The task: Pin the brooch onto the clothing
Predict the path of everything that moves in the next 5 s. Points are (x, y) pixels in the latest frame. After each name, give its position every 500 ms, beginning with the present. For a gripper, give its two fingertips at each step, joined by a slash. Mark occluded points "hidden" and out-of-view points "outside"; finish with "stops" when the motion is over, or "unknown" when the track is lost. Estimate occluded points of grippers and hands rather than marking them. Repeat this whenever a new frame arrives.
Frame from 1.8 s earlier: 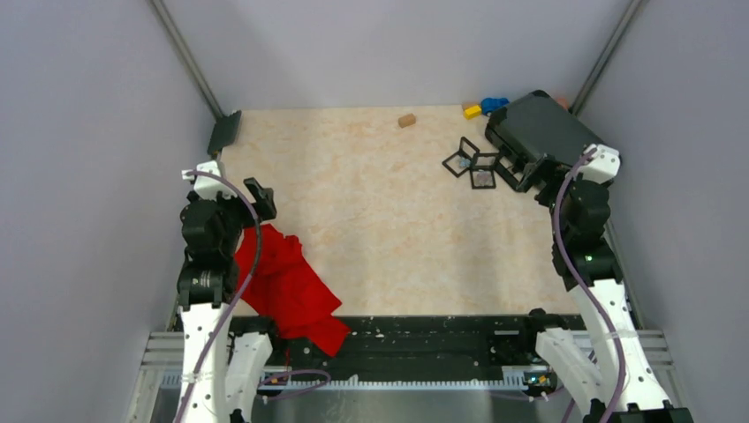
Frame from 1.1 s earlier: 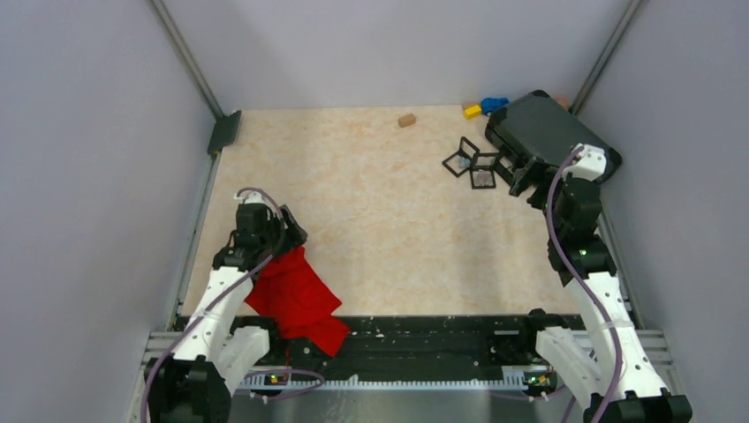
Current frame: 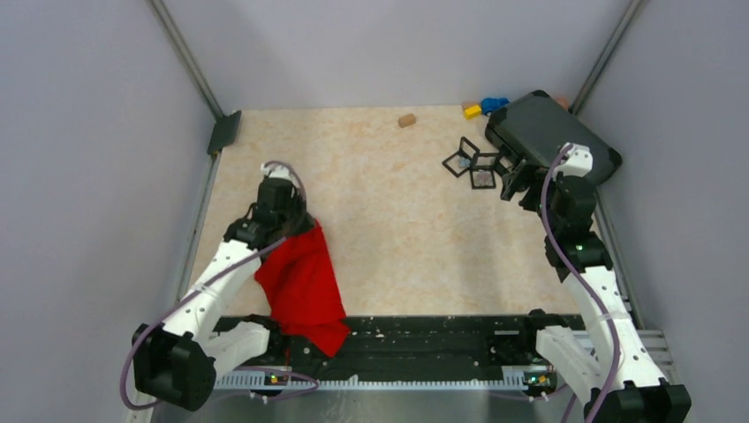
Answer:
red T-shirt: (298, 278) (324, 248) (345, 224) (342, 225) (342, 226) (344, 225) (380, 221) (459, 214) (439, 218) (435, 221) (428, 220)
robot's left gripper: (312, 221)/(312, 221) (334, 144)/(334, 144) (287, 223)/(311, 220) (316, 271)/(335, 263) (331, 279)/(342, 271) (332, 269)/(332, 269) (274, 160)/(274, 160) (304, 211)/(315, 206) (347, 239)/(360, 234) (366, 201)/(377, 192) (379, 182)/(379, 182)
robot's right gripper: (505, 176)/(540, 183) (496, 184)/(530, 190) (477, 194)/(506, 195) (424, 233)/(446, 229) (410, 227)/(427, 224) (405, 221)/(408, 220) (421, 146)/(421, 146) (438, 142)/(438, 142) (443, 145)/(443, 145) (449, 150)/(449, 150) (450, 158)/(450, 158)

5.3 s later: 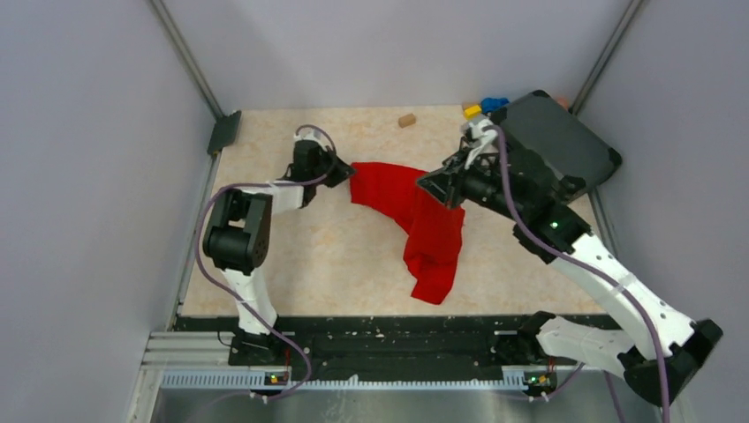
red T-shirt: (420, 219) (382, 231) (382, 231) (382, 231) (380, 232) (371, 238) (353, 249) (353, 249) (347, 249) (328, 229) (342, 166)
robot's left gripper: (354, 171)/(355, 171) (309, 186)/(330, 175) (362, 214)/(383, 214) (375, 204)/(393, 208) (386, 211)/(386, 211) (347, 225)/(347, 225) (323, 256)/(323, 256) (321, 258)/(321, 258) (318, 256)/(318, 256) (280, 191)/(280, 191) (230, 133)/(230, 133)
robot's right gripper: (418, 178)/(418, 178) (337, 239)/(354, 222) (417, 202)/(444, 196) (425, 212)/(449, 209) (426, 215)/(450, 213) (419, 206)/(443, 205) (383, 199)/(402, 196) (341, 196)/(358, 191) (341, 193)/(341, 193) (372, 127)/(373, 127) (406, 95)/(406, 95)

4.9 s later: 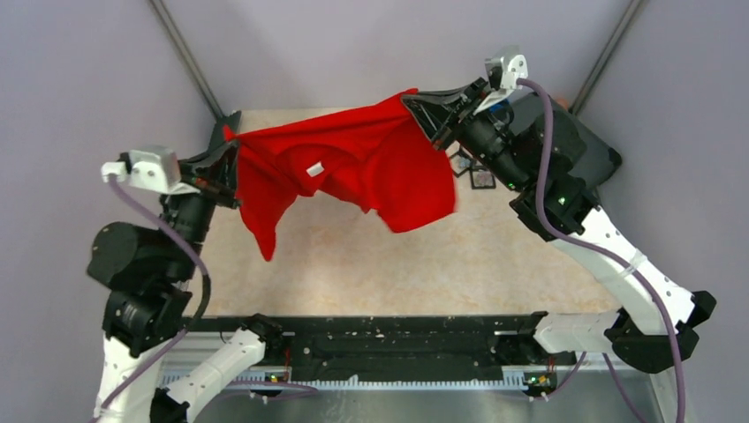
red T-shirt: (345, 161) (327, 194) (361, 179) (326, 148) (341, 191) (340, 191) (339, 192) (338, 193) (336, 196) (331, 206) (316, 225)
robot's left gripper: (236, 137)/(236, 137) (247, 142)/(247, 142) (283, 131)/(283, 131) (257, 47)/(257, 47) (290, 229)/(315, 221) (300, 257)/(318, 244) (308, 258)/(327, 251) (316, 249)/(316, 249) (292, 246)/(292, 246) (262, 250)/(262, 250) (223, 270)/(241, 255)
robot's right gripper: (406, 92)/(406, 92) (450, 98)/(450, 98) (414, 91)/(414, 91) (407, 51)/(407, 51) (424, 196)/(424, 196) (424, 195)/(425, 195) (424, 194)/(425, 194) (424, 196)/(426, 196) (430, 196)/(431, 196) stops

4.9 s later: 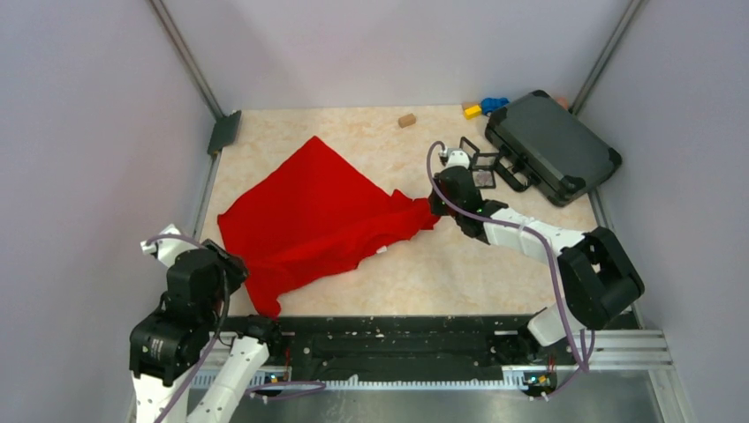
robot's left gripper: (227, 269)/(239, 259) (270, 233)/(295, 218) (303, 208)/(319, 195) (308, 190)/(317, 184) (301, 172)/(306, 167) (299, 165)/(314, 155) (319, 172)/(341, 164) (339, 238)/(358, 232) (342, 247)/(360, 242) (339, 255)/(356, 248) (335, 259)/(352, 251)
robot's right gripper: (431, 198)/(431, 198) (415, 194)/(436, 190) (415, 234)/(434, 231) (404, 243)/(418, 242) (412, 240)/(413, 239) (420, 248)/(439, 246) (423, 205)/(440, 206) (415, 191)/(427, 191) (409, 191)/(417, 190) (422, 184)/(422, 184) (441, 177)/(441, 177)

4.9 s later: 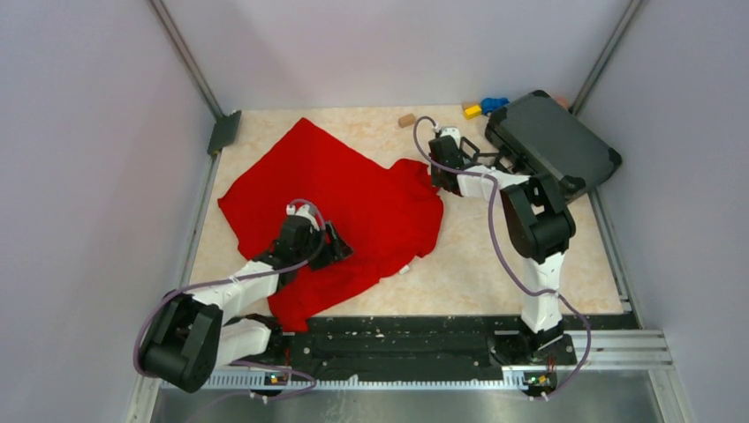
red T-shirt: (324, 219) (325, 219) (325, 219) (325, 219) (325, 219) (325, 218) (322, 212) (321, 209) (321, 209) (320, 208) (317, 203)
robot's left gripper: (336, 258)/(352, 251) (332, 263)/(349, 255) (338, 252)/(359, 252) (347, 278)/(367, 287) (348, 287)/(364, 294) (353, 289)/(355, 290) (335, 244)/(335, 244) (322, 232)/(322, 232) (315, 225)/(330, 224) (322, 268)/(330, 267) (309, 255)/(309, 255)
robot's right gripper: (440, 178)/(440, 178) (445, 165)/(445, 165) (424, 172)/(446, 168) (420, 206)/(443, 203) (414, 258)/(435, 256) (413, 255)/(425, 255) (400, 211)/(400, 211) (395, 230)/(409, 227) (388, 257)/(404, 253) (398, 248)/(398, 248) (395, 211)/(395, 211)

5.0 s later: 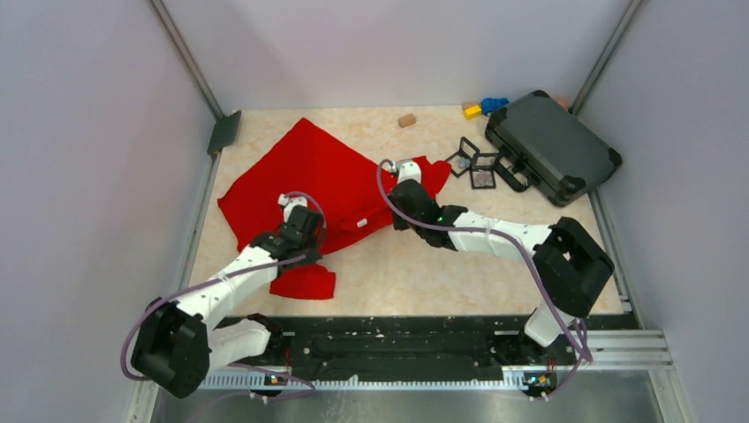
robot's left gripper: (310, 255)/(310, 255) (289, 239)/(297, 236) (308, 235)/(324, 231) (321, 248)/(334, 245) (306, 246)/(323, 242) (299, 252)/(318, 247) (302, 247)/(313, 245) (307, 247)/(307, 247) (301, 257)/(301, 257) (293, 260)/(293, 260) (284, 268)/(285, 267)
robot's right gripper: (395, 212)/(395, 212) (383, 192)/(395, 188) (364, 199)/(379, 193) (350, 212)/(362, 207) (339, 219)/(352, 213) (335, 221)/(349, 214) (335, 216)/(345, 211) (340, 212)/(340, 212) (347, 219)/(347, 219) (365, 268)/(365, 268) (369, 292)/(369, 292)

